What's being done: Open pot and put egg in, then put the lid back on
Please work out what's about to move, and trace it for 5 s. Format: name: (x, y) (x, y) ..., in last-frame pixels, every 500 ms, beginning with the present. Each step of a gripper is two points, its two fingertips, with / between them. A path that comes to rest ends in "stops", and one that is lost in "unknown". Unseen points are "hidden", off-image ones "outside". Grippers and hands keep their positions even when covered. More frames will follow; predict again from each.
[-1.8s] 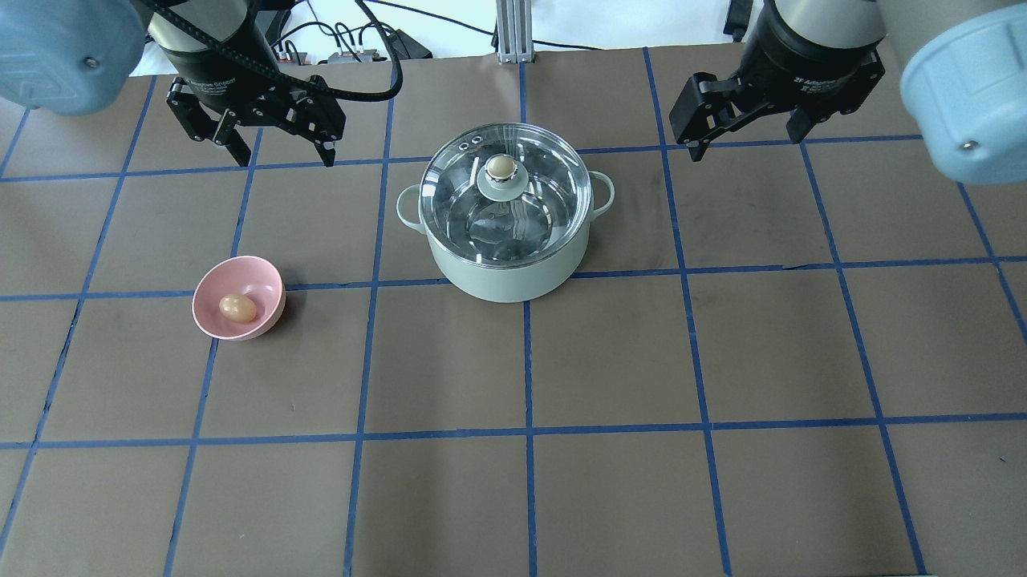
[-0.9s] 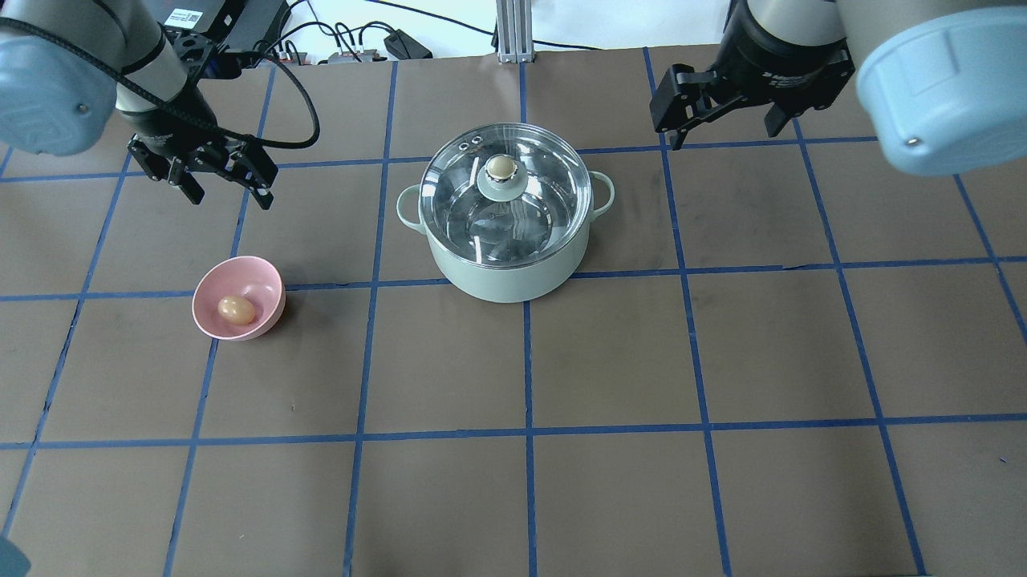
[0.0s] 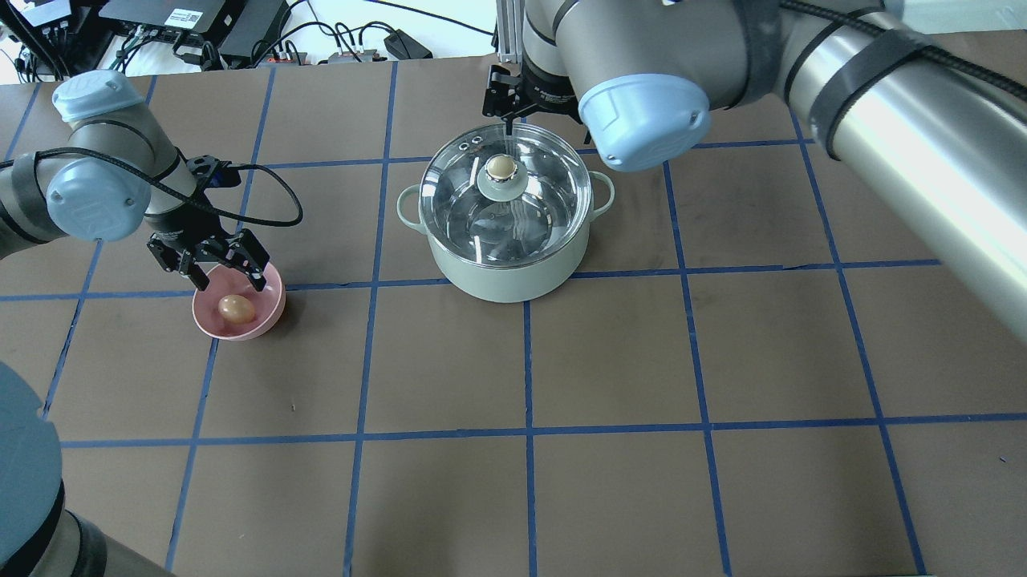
glass pot lid: (504, 192) (504, 192) (504, 191) (504, 190) (557, 174) (627, 154) (698, 135) (748, 131) (798, 127) (812, 125) (827, 124)
brown egg: (238, 308) (239, 306) (239, 306) (239, 309) (238, 306) (236, 302) (234, 298) (238, 255) (337, 192) (407, 196) (477, 200)
robot's left gripper: (208, 286)/(261, 286) (216, 302)/(267, 301) (218, 308)/(268, 307) (223, 312)/(270, 312) (234, 316)/(265, 315) (236, 314)/(263, 314) (228, 304)/(256, 304) (230, 263)/(259, 263) (332, 193)/(363, 195) (459, 160)/(489, 162) (504, 182)/(532, 187)
robot's right gripper: (518, 128)/(589, 137) (477, 164)/(539, 177) (478, 172)/(531, 182) (489, 166)/(522, 171) (526, 138)/(561, 141) (620, 110)/(657, 110) (679, 106)/(718, 105) (730, 102)/(770, 100) (783, 97)/(824, 93) (819, 94)/(860, 90) (821, 96)/(863, 91)

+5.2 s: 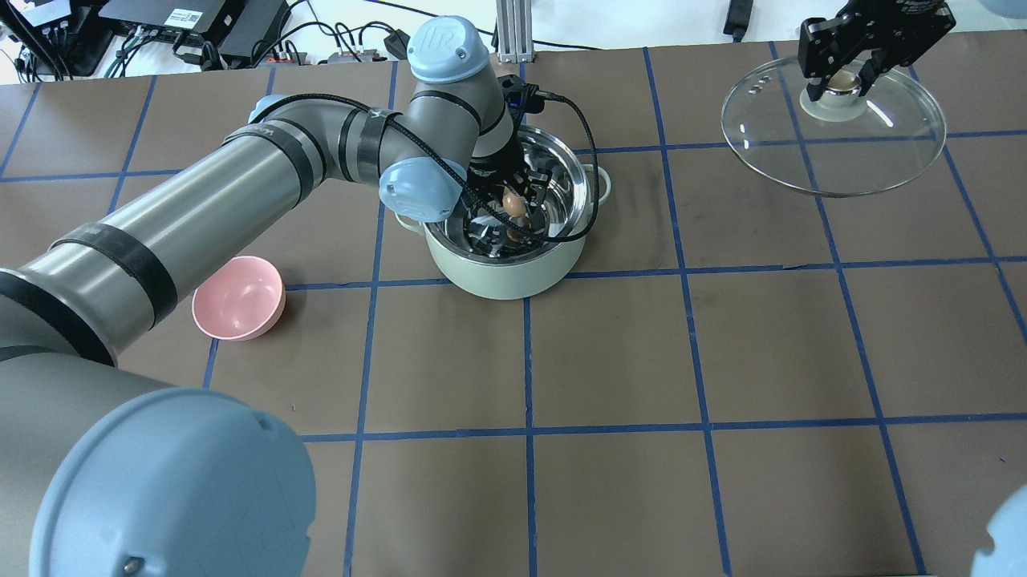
glass pot lid: (834, 123) (825, 118) (803, 115) (748, 111) (653, 123) (568, 148) (524, 164) (509, 174) (499, 181) (499, 194) (501, 196)
brown egg: (512, 202) (512, 205) (515, 202) (524, 203) (544, 200) stops
robot's left gripper: (505, 200)/(532, 206) (500, 200)/(527, 207) (478, 184)/(531, 196) (416, 189)/(486, 203) (275, 193)/(357, 200) (234, 182)/(317, 179) stops
robot's right gripper: (819, 95)/(861, 90) (814, 90)/(855, 86) (797, 85)/(839, 83) (736, 81)/(778, 80) (642, 90)/(681, 92) (555, 117)/(591, 125) (512, 132)/(544, 144) (499, 139)/(529, 154) (491, 146)/(520, 162) (490, 163)/(520, 179) (490, 166)/(520, 180)

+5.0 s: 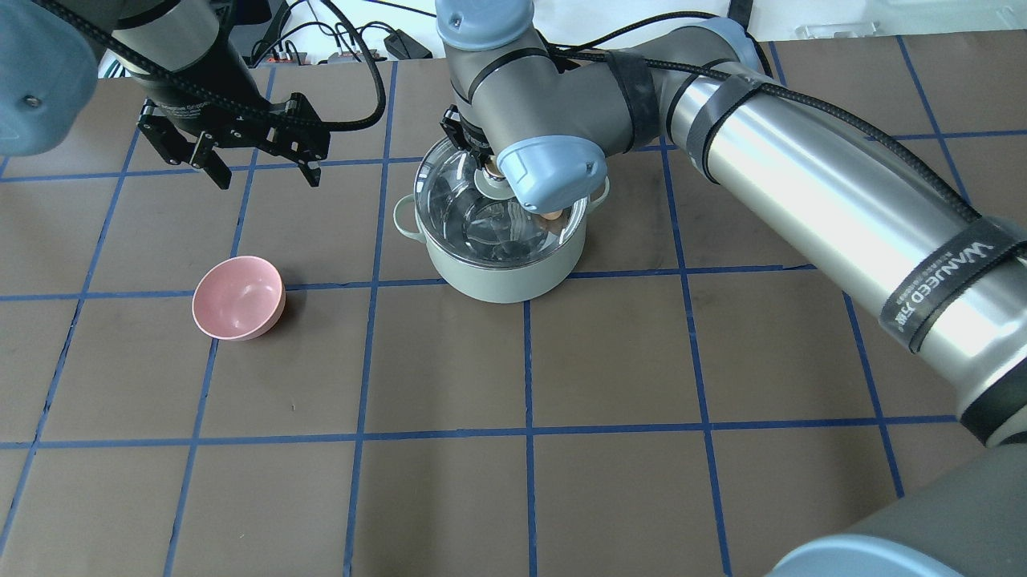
robot's right gripper: (490, 166)/(520, 180) (489, 164)/(521, 178) (479, 156)/(531, 179) (530, 129)/(596, 144) (634, 122)/(712, 126) (681, 135)/(766, 138) (739, 138)/(825, 141) (746, 147)/(832, 150) (760, 163)/(850, 164) (752, 166)/(849, 164) (743, 166)/(838, 163)

